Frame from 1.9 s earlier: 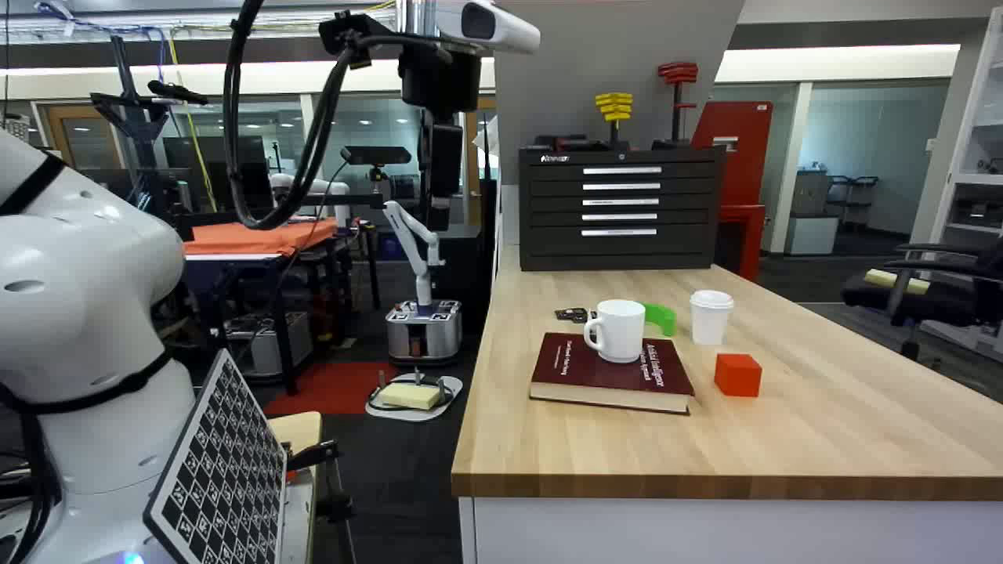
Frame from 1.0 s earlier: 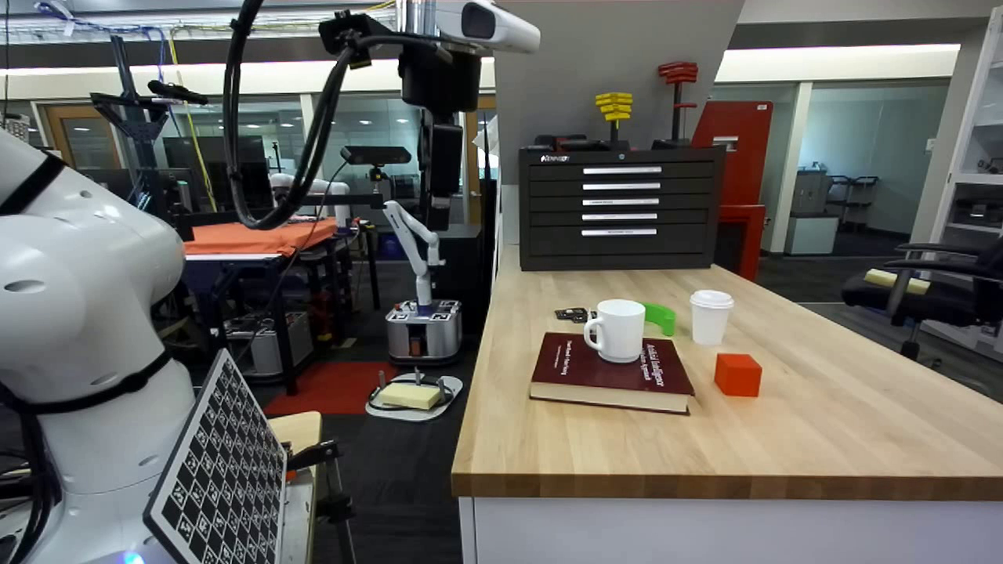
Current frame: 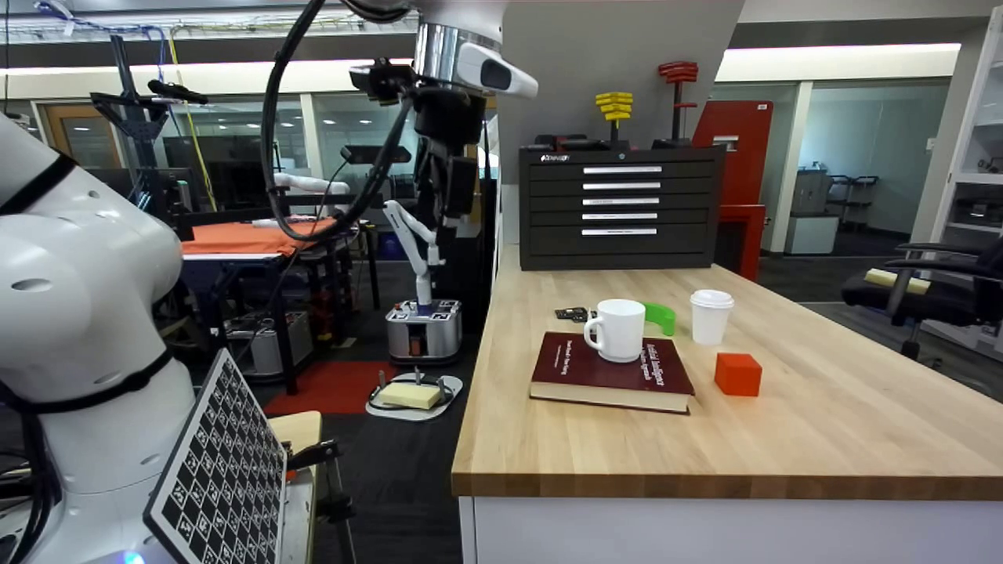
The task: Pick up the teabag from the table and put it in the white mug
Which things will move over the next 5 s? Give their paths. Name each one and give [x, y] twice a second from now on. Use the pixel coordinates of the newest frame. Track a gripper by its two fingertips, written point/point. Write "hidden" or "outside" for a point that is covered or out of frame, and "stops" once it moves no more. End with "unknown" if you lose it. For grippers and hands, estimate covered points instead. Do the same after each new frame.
gripper: [445, 245]/[426, 223] [463, 284]/[432, 261] [495, 288]/[455, 266] [516, 288]/[472, 267] [519, 299]/[476, 280] [508, 285]/[464, 270] [505, 283]/[461, 268] [505, 285]/[461, 270] [541, 304]/[497, 295] [577, 310]/[535, 305] [589, 303]/[548, 301]

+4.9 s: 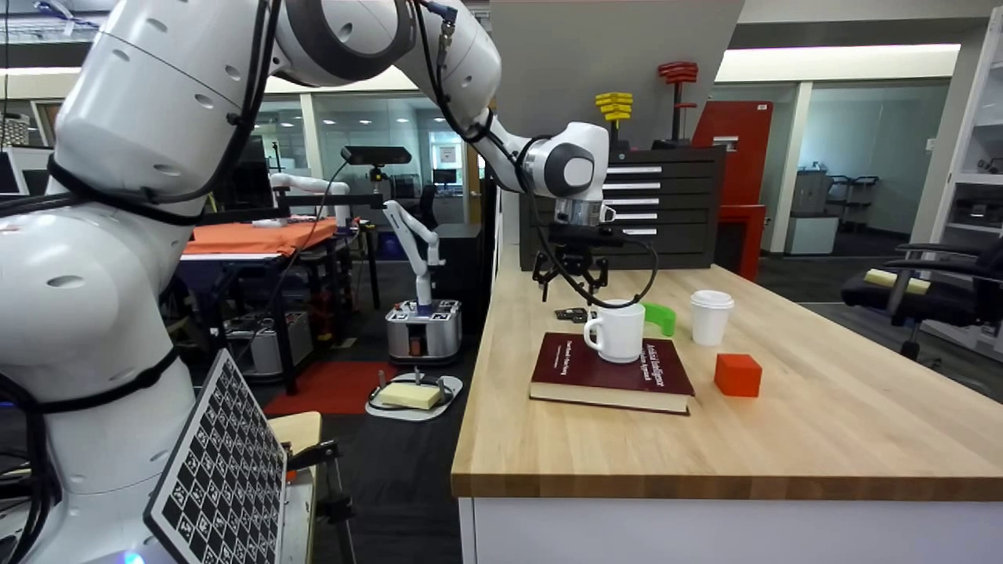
teabag with string and tag: hidden hidden hidden hidden hidden hidden hidden hidden [621, 307] [640, 303] [667, 298]
gripper: [588, 304]/[547, 301] [596, 303]/[556, 305] [614, 315]/[576, 320] [617, 310]/[579, 316] [604, 313]/[567, 319] [603, 320]/[573, 325] [599, 323]/[586, 325] [596, 322]/[595, 322] [613, 292]/[613, 292] [647, 262]/[646, 263] [674, 255]/[672, 256]

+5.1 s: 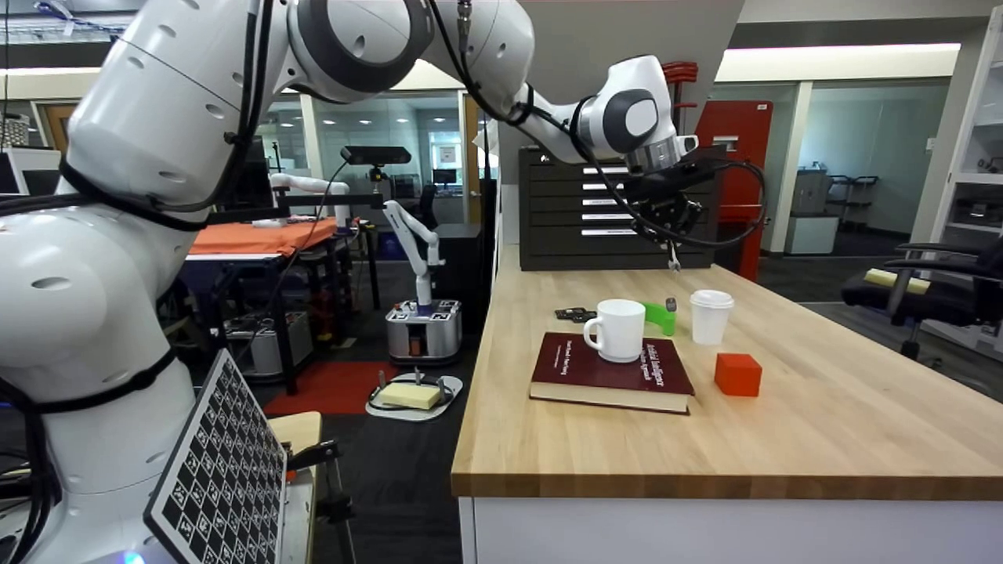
teabag with string and tag: [671, 298] [662, 291] [653, 284] [635, 303] [616, 325] [600, 341] [603, 335] [612, 342] [622, 349] [627, 356] [626, 363]
gripper: [676, 258]/[675, 258] [676, 263]/[674, 263] [657, 244]/[656, 244] [650, 242]/[649, 242] [620, 280]/[619, 280] [611, 295]/[609, 295] [617, 285]/[615, 285] [620, 288]/[619, 288] [629, 295]/[626, 295] [644, 292]/[618, 291] [645, 292]/[617, 291]

